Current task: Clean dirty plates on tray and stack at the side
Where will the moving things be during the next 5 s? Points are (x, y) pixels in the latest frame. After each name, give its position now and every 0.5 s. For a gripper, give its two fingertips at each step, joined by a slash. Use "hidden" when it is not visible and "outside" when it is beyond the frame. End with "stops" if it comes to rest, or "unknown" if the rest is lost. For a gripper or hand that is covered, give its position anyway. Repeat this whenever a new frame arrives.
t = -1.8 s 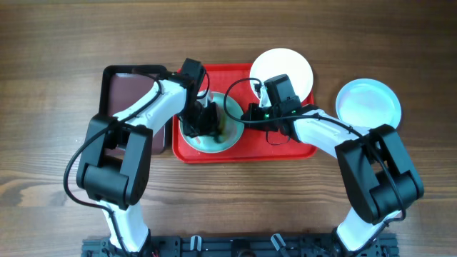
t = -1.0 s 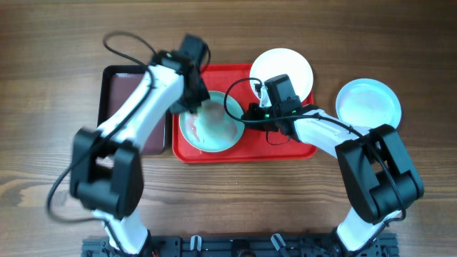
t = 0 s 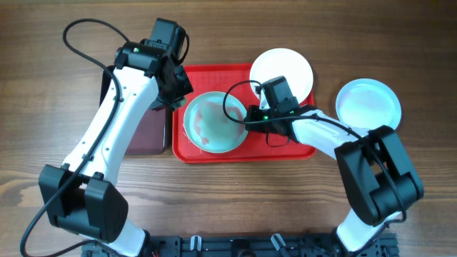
pale green plate: (216, 122) (245, 110) (261, 94) (267, 80) (266, 78) (262, 99) (331, 107) (374, 104) (372, 105) (369, 107) (368, 108)
green and yellow sponge: (179, 95) (185, 85) (187, 79) stops
robot's left gripper: (175, 97)/(175, 97) (182, 89)/(182, 89) (187, 84)/(187, 84) stops
robot's right gripper: (246, 122)/(246, 122) (287, 105)/(288, 105) (288, 93)/(288, 93) (295, 85)/(295, 85) (294, 85)/(294, 85) (274, 111)/(274, 110) (367, 111)/(367, 111) (406, 133)/(406, 133) (380, 129)/(386, 138) (309, 95)/(320, 101) (299, 100)/(302, 102)

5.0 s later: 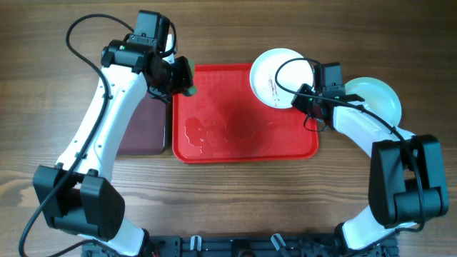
white plate: (281, 79) (247, 105) (243, 101) (239, 105) (236, 109) (236, 109) (233, 107) stops
green and yellow sponge: (188, 79) (188, 79) (188, 79) (188, 79) (188, 79) (188, 79) (191, 84) (200, 96) (213, 106) (241, 109) (217, 92)
robot's left gripper: (187, 85)/(187, 85) (187, 85)/(187, 85) (187, 85)/(187, 85) (187, 85)/(187, 85) (187, 85)/(187, 85) (187, 85)/(187, 85) (191, 90)/(191, 90) (206, 102)/(207, 102) (209, 114)/(209, 114) (240, 113)/(240, 113) (214, 97)/(214, 96)
robot's right gripper: (299, 100)/(302, 102) (269, 116)/(275, 119) (261, 85)/(273, 85) (263, 95)/(263, 95) (261, 111)/(269, 114) (263, 106)/(267, 107) (262, 108)/(263, 108) stops

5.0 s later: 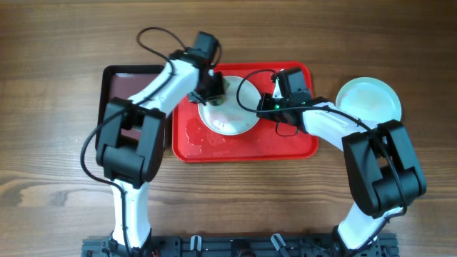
green and yellow sponge: (217, 92) (223, 118) (243, 108) (238, 103) (220, 110) (244, 112) (240, 97) (227, 93) (237, 108) (228, 117) (224, 111)
robot's left gripper: (214, 97)/(214, 96) (223, 124)/(223, 124) (248, 114)/(248, 114) (234, 94)/(234, 94) (209, 119)/(209, 119) (246, 121)/(246, 121) (249, 99)/(249, 99) (209, 102)/(209, 102) (252, 113)/(252, 113) (225, 131)/(225, 131) (217, 95)/(217, 95)

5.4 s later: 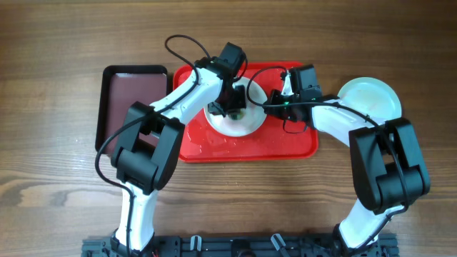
white plate: (236, 106) (237, 98) (235, 100) (234, 98) (256, 106) (278, 115) (278, 115) (276, 115) (262, 117) (248, 118) (253, 107)
green and yellow sponge: (236, 106) (232, 100) (218, 80) (196, 76) (196, 81) (203, 86) (208, 88) stops
robot's left gripper: (236, 113)/(236, 113) (221, 116)/(221, 116) (218, 88)/(218, 88) (191, 80)/(191, 80) (198, 89)/(198, 89) (203, 91)/(203, 91) (208, 92)/(208, 92) stops
robot's right gripper: (264, 106)/(265, 107) (259, 110)/(259, 110) (263, 107)/(264, 107) (262, 99)/(262, 99) (285, 103)/(285, 103) (306, 102)/(307, 102) (304, 126)/(309, 127) (303, 130)/(308, 132) (290, 126)/(290, 126) (273, 107)/(277, 108) (276, 113)/(276, 113)

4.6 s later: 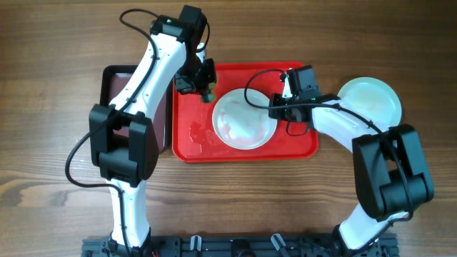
white plate: (245, 119) (255, 104) (279, 94) (296, 83) (318, 91) (341, 99) (364, 107) (371, 109) stops
green and yellow sponge: (208, 88) (208, 88) (209, 87) (209, 86) (209, 86) (209, 86) (210, 85) (210, 84) (189, 84) (143, 95) (136, 107)
robot's left gripper: (208, 93)/(208, 93) (208, 93)/(208, 93) (208, 91)/(208, 91) (208, 91)/(208, 91) (208, 91)/(208, 91) (208, 91)/(208, 91) (209, 89)/(209, 89) (209, 88)/(209, 88) (195, 89)/(195, 89) (133, 92)/(133, 92) (125, 117)/(155, 103)
robot's right gripper: (270, 108)/(273, 109) (287, 106)/(287, 106) (317, 96)/(317, 96) (317, 87)/(318, 87) (312, 85)/(312, 85) (314, 112)/(314, 112) (400, 129)/(400, 129) (395, 122)/(403, 135) (363, 103)/(374, 115) (304, 96)/(320, 101) (305, 96)/(322, 102)

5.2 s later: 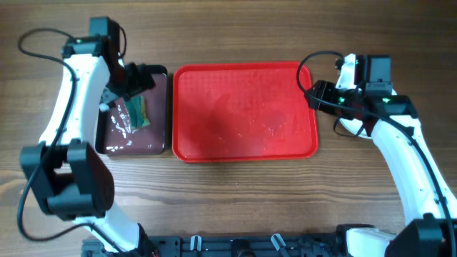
robot's left gripper: (118, 104)/(150, 88) (113, 80)/(151, 65) (113, 80)/(151, 65) (113, 80)/(151, 65) (113, 80)/(151, 65) (113, 80)/(151, 65) (111, 69)/(150, 54) (113, 118)/(149, 111) (117, 129)/(154, 128) (116, 138)/(151, 134) (116, 138)/(151, 134)
robot's right gripper: (306, 94)/(324, 100) (322, 96)/(359, 97) (340, 100)/(383, 98) (308, 130)/(346, 117) (301, 141)/(335, 129) stops

